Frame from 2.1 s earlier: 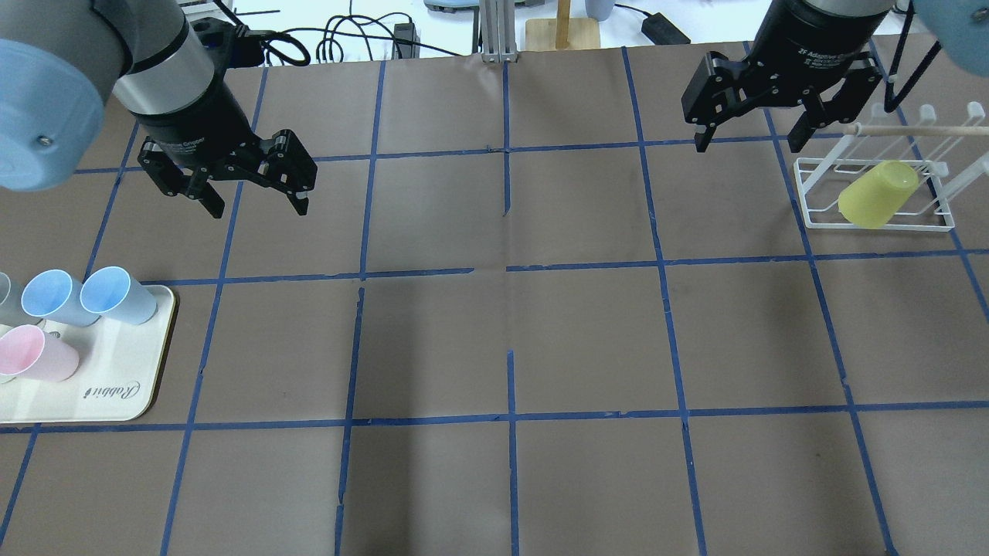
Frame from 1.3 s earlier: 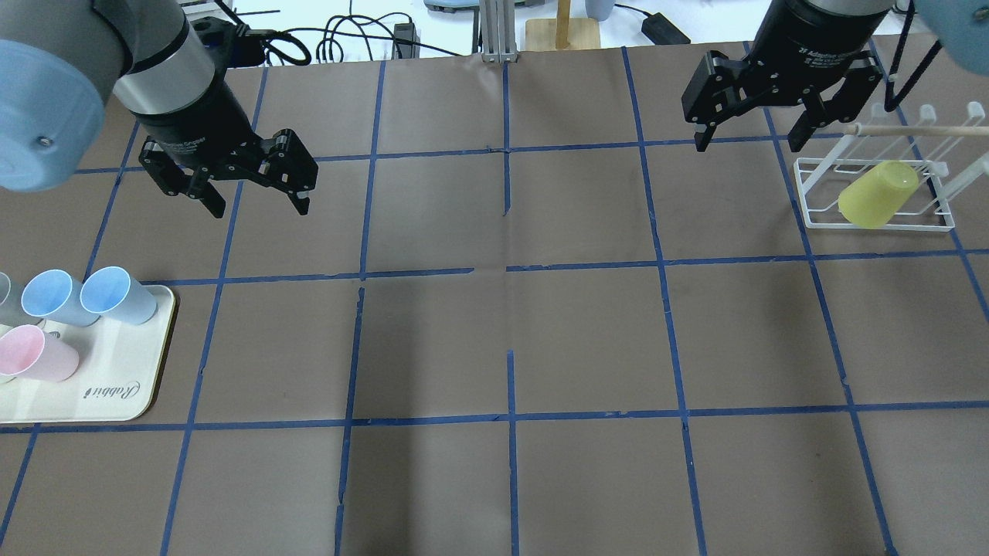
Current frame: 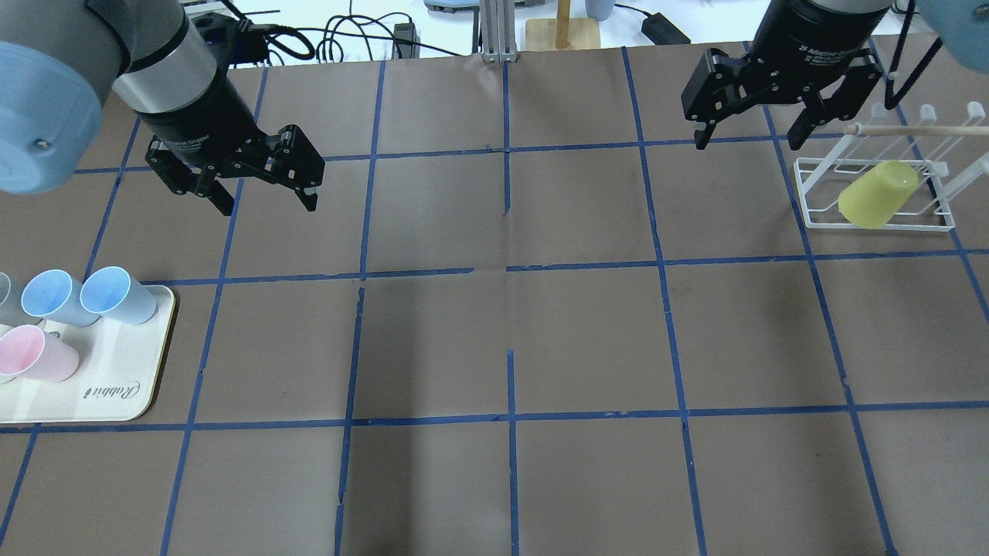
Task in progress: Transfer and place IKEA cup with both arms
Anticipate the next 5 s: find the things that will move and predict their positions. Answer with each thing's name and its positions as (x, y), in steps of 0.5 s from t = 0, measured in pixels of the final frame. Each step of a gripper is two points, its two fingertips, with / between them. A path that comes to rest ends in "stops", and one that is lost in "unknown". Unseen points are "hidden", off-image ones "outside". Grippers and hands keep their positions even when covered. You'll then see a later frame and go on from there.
yellow plastic cup: (878, 193) (878, 193) (878, 193) (878, 193) (878, 193) (876, 194) (886, 188) (914, 172) (936, 157) (930, 146) (836, 126)
robot's right gripper: (703, 143)/(788, 144) (740, 125)/(823, 125) (853, 122)/(928, 120) (887, 150)/(950, 145) (869, 177)/(927, 172) (859, 186)/(916, 181) (866, 186)/(907, 182) (881, 173)/(922, 168) (937, 141)/(987, 135) (940, 130)/outside (827, 112)/(857, 129)

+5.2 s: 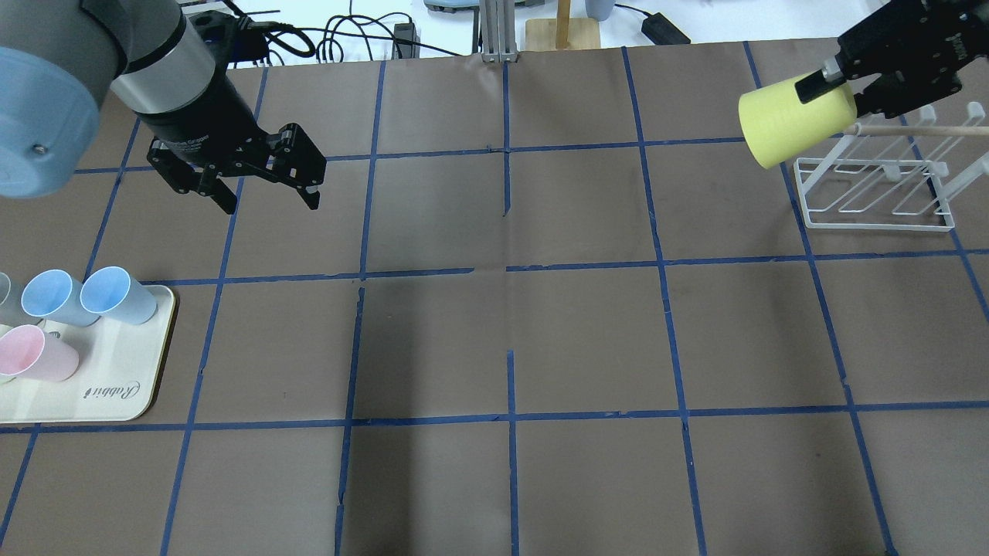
yellow plastic cup: (796, 119) (675, 78) (583, 64) (544, 68) (525, 68) (522, 68) (522, 72) (522, 73) (526, 78) (529, 81) (531, 86)
robot's left gripper: (237, 206)/(313, 202) (311, 178)/(377, 159) (398, 130)/(442, 65) (411, 84)/outside (468, 84)/outside (502, 80)/outside (513, 90)/outside (526, 92)/(534, 23) (529, 89)/(537, 30) (529, 88)/(536, 31) (535, 65)/(536, 55)
robot's right gripper: (796, 95)/(819, 120) (680, 48)/(694, 87) (584, 31)/(598, 78) (550, 39)/(566, 85) (533, 39)/(550, 84) (529, 35)/(545, 81) (529, 36)/(546, 82) (530, 36)/(546, 82) (533, 37)/(550, 83) (535, 33)/(552, 82) (539, 24)/(561, 85)

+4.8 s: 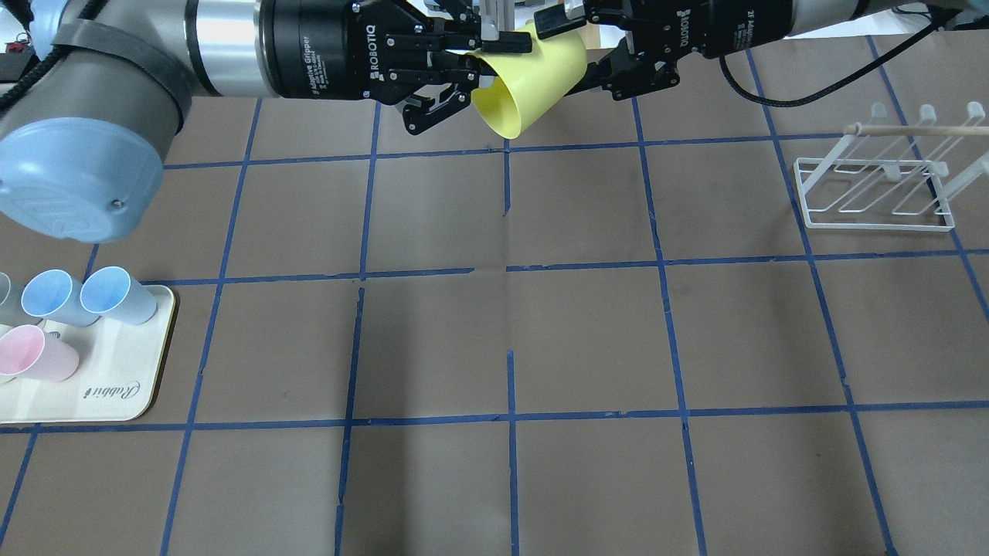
yellow plastic cup: (530, 82) (531, 90) (516, 92) (429, 122) (309, 175) (170, 247) (98, 311) (75, 343) (74, 350) (75, 353) (86, 354)
robot's left gripper: (532, 77)/(537, 42) (534, 62)/(535, 57) (519, 60)/(520, 55) (438, 99)/(440, 95) (333, 153)/(335, 150) (190, 238)/(193, 237) (111, 313)/(115, 313) (90, 340)/(93, 340) (83, 345)/(86, 345) (89, 350)/(92, 350) (94, 349)/(97, 348)
robot's right gripper: (535, 32)/(554, 83) (546, 33)/(572, 94) (572, 72)/(605, 119) (652, 143)/(705, 158) (715, 138)/(790, 139) (657, 129)/(735, 128) (642, 133)/(720, 131) stops

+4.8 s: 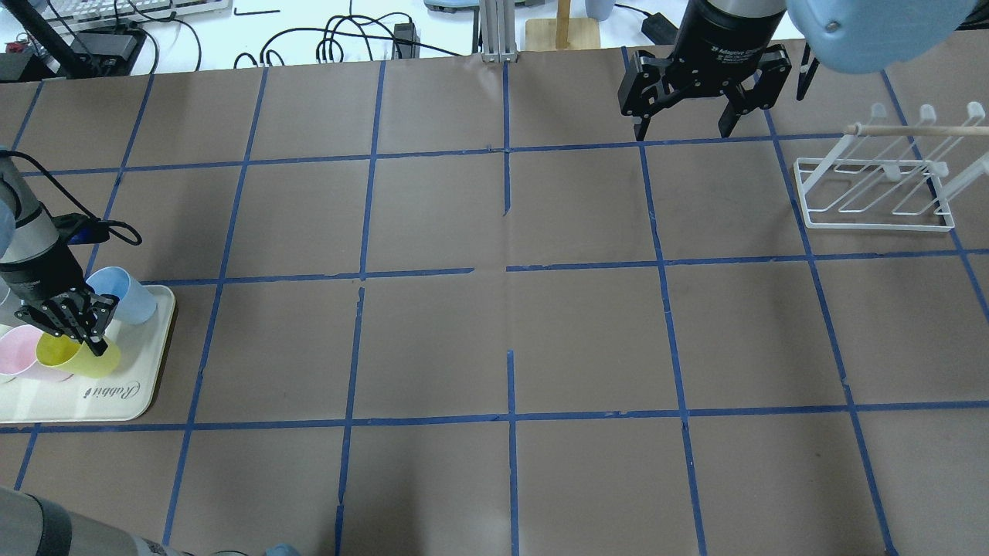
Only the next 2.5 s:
robot's left gripper: (92, 349)/(95, 349) (94, 349)/(102, 348) (66, 342)/(115, 340) (49, 293)/(110, 284) (103, 200)/(177, 194) (169, 189)/(251, 185)

